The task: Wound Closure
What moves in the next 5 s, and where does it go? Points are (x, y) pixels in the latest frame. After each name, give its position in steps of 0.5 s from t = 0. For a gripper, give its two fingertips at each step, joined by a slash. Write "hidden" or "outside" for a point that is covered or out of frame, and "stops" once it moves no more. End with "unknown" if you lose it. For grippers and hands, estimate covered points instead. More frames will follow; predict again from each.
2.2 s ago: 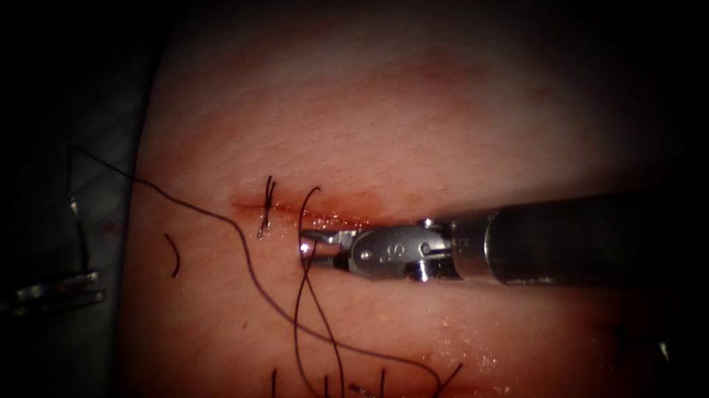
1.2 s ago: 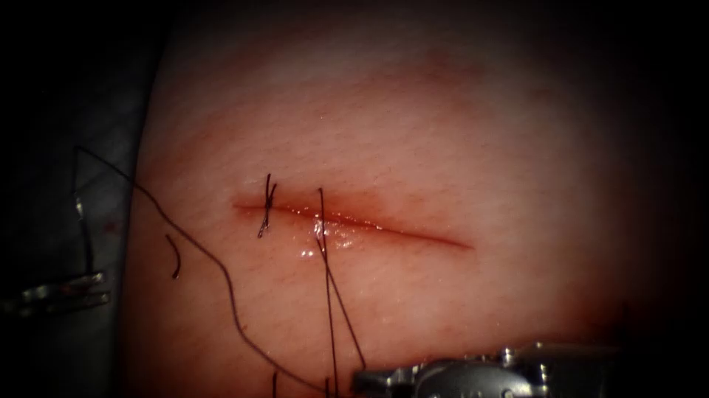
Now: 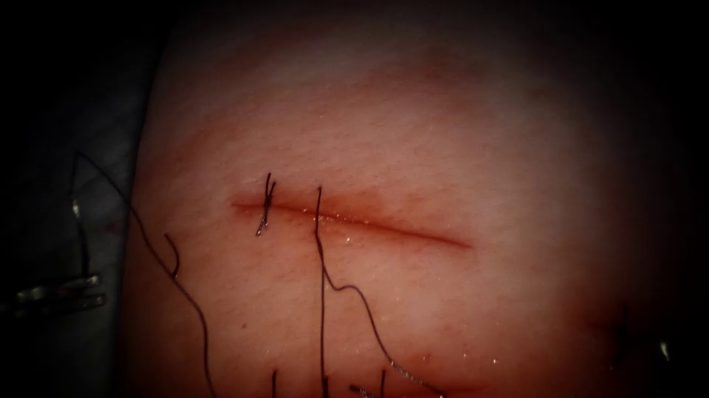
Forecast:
curved suture needle: (82, 244) (72, 240) (79, 238) (86, 238) (87, 239) (88, 240) (89, 242) (90, 240) (92, 241) (95, 236) (100, 229)
long black suture thread: (266, 290) (256, 288) (256, 287) (258, 286) (259, 286) (259, 286) (259, 287) (249, 282) (232, 256) (233, 255) (239, 262)
left gripper: (99, 280)/(104, 300) (87, 273)/(92, 293) (94, 271)/(100, 291) (102, 272)/(108, 292) (104, 274)/(109, 294) (105, 276)/(111, 296) (104, 278)/(110, 297) (107, 278)/(112, 296) (107, 278)/(113, 297) (112, 272)/(117, 291) (119, 263)/(123, 282)
right gripper: outside outside (452, 314)/(452, 385) (384, 240)/(382, 302) (345, 223)/(344, 279) (317, 226)/(319, 278) (318, 245)/(318, 262) (331, 319)/(331, 327) outside outside (399, 392)/(399, 397)

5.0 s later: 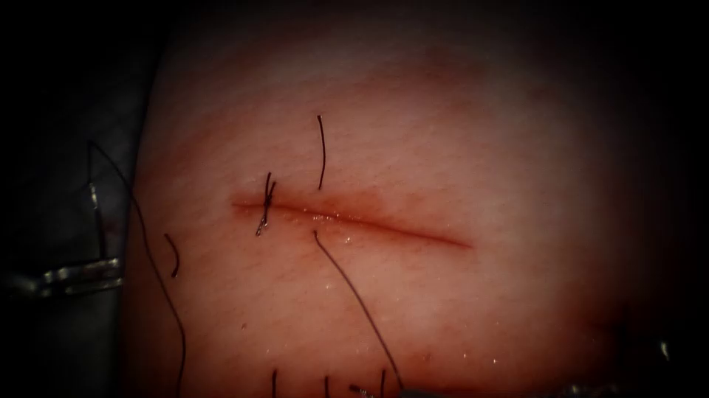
curved suture needle: (100, 229) (78, 211) (103, 169) (137, 81) (206, 54) (237, 61) (269, 69) stops
long black suture thread: (239, 262) (236, 261) (246, 259) (255, 252) (263, 239) (262, 231) (260, 223) stops
left gripper: (119, 263)/(123, 282) (95, 241)/(101, 260) (127, 185)/(131, 202) (180, 85)/(185, 99) (233, 58)/(239, 79) (228, 66)/(246, 121) (223, 74)/(253, 164) (261, 226)/(273, 313) (348, 328)/(344, 389) (396, 340)/(389, 397) (424, 362)/(417, 397)
right gripper: (399, 392)/(399, 397) outside (562, 317)/(542, 386) (508, 266)/(484, 336) (503, 262)/(479, 332) (500, 261)/(475, 331) (496, 261)/(472, 329) (505, 255)/(481, 323) (510, 250)/(485, 319) stops

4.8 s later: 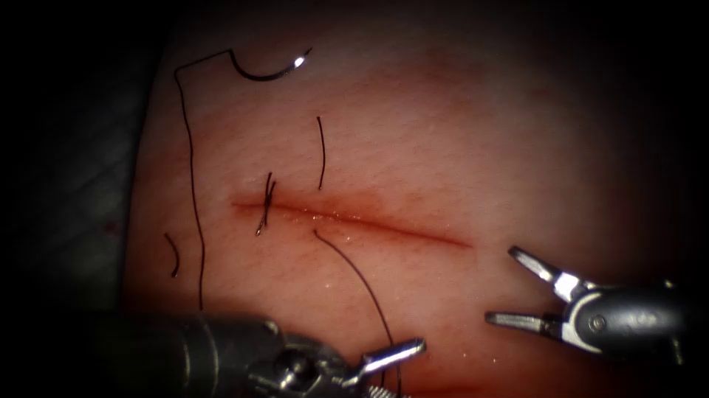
long black suture thread: (260, 223) (260, 223) (252, 223) (244, 222) (239, 222) (239, 222) (239, 222) (245, 221) (258, 219) stops
left gripper: (424, 345)/(413, 397) (424, 388)/(422, 397) (385, 358)/(384, 368) (347, 328)/(345, 339) (323, 310)/(322, 322) (322, 310)/(320, 322) (318, 310)/(316, 322) (310, 291)/(301, 348) (316, 301)/(301, 370) (341, 322)/(320, 379) (338, 326)/(327, 361)
right gripper: (510, 250)/(486, 318) (510, 250)/(485, 318) (424, 230)/(414, 295) (339, 210)/(342, 272) (280, 203)/(294, 262) (261, 217)/(282, 270) (256, 233)/(267, 261) (286, 224)/(288, 236) (336, 192)/(337, 201) (355, 176)/(355, 184) (347, 191)/(347, 200)

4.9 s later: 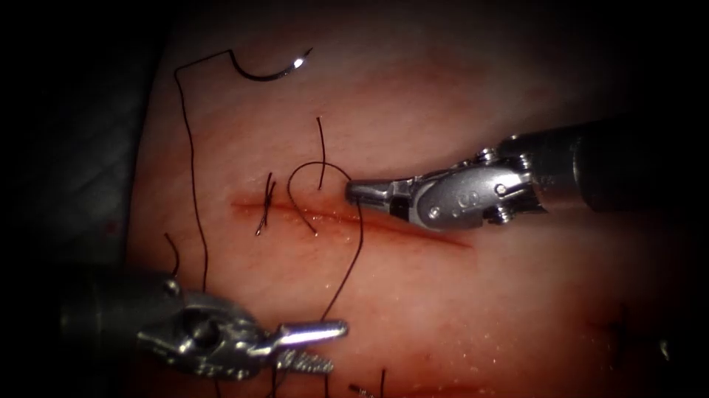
long black suture thread: (264, 219) (257, 221) (229, 224) (212, 225) (209, 225) (207, 225) (214, 226) (226, 228) (239, 231) (244, 237) (247, 245)
left gripper: (348, 327)/(333, 368) (300, 322)/(299, 333) (211, 307)/(213, 318) (163, 270)/(166, 282) (177, 202)/(180, 214) (191, 134)/(194, 147) (219, 144)/(221, 156) (257, 206)/(258, 217) (294, 268)/(295, 279) (300, 242)/(300, 253) (297, 194)/(298, 205)
right gripper: (347, 188)/(347, 197) (347, 205)/(347, 213) (388, 204)/(387, 253) (388, 208)/(386, 272) (324, 220)/(325, 261) (260, 232)/(264, 251) (242, 216)/(245, 238) (255, 182)/(254, 223) (268, 148)/(264, 208) (267, 160)/(266, 222) (264, 183)/(267, 244)

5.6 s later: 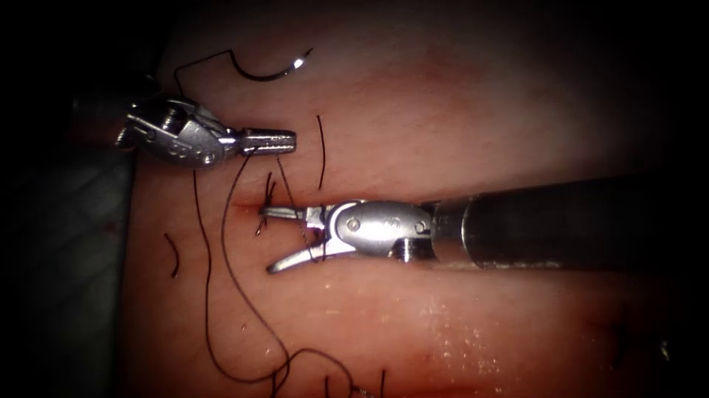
long black suture thread: (251, 254) (254, 256) (256, 259) (256, 261) (258, 261) (258, 255) (258, 252) (258, 251) (260, 252) (269, 256) (266, 241)
left gripper: (295, 136)/(295, 148) (294, 177)/(293, 188) (309, 205)/(308, 214) (309, 224)/(308, 231) (314, 222)/(316, 232) (315, 201)/(317, 213) (308, 182)/(311, 193) (301, 186)/(303, 197) (296, 176)/(298, 188) (286, 141)/(288, 154) (287, 99)/(289, 112)
right gripper: (259, 210)/(267, 270) (263, 186)/(271, 242) (283, 191)/(280, 238) (296, 178)/(282, 210) (311, 165)/(291, 191) (326, 138)/(296, 169) (323, 122)/(297, 148) (324, 120)/(319, 127) (321, 130)/(315, 137) (309, 160)/(303, 168) (307, 191)/(300, 199)

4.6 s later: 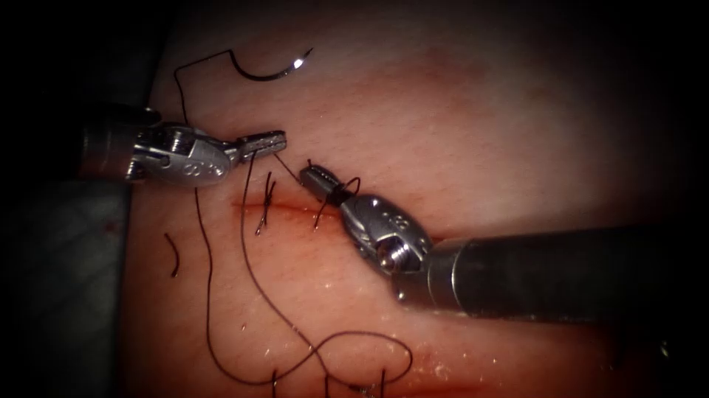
long black suture thread: (270, 256) (265, 237) (260, 217) (255, 197) (256, 193) (257, 192) (255, 192) (257, 191) (257, 201) (252, 212) (246, 217)
left gripper: (284, 134)/(286, 147) (288, 91)/(290, 103) (292, 48)/(294, 59) (297, 4)/(298, 15) (306, 0)/(307, 3) (312, 0)/(313, 0) (305, 0)/(306, 0) (305, 0)/(306, 0) (288, 9)/(289, 15) (254, 38)/(256, 49) (228, 67)/(229, 78)
right gripper: (307, 166)/(300, 175) (308, 197)/(300, 205) (308, 228)/(299, 236) (309, 260)/(299, 266) (308, 276)/(298, 282) (306, 299)/(296, 306) (305, 309)/(295, 316) outside (299, 383)/(295, 397) (321, 344)/(317, 378) (348, 297)/(345, 354)

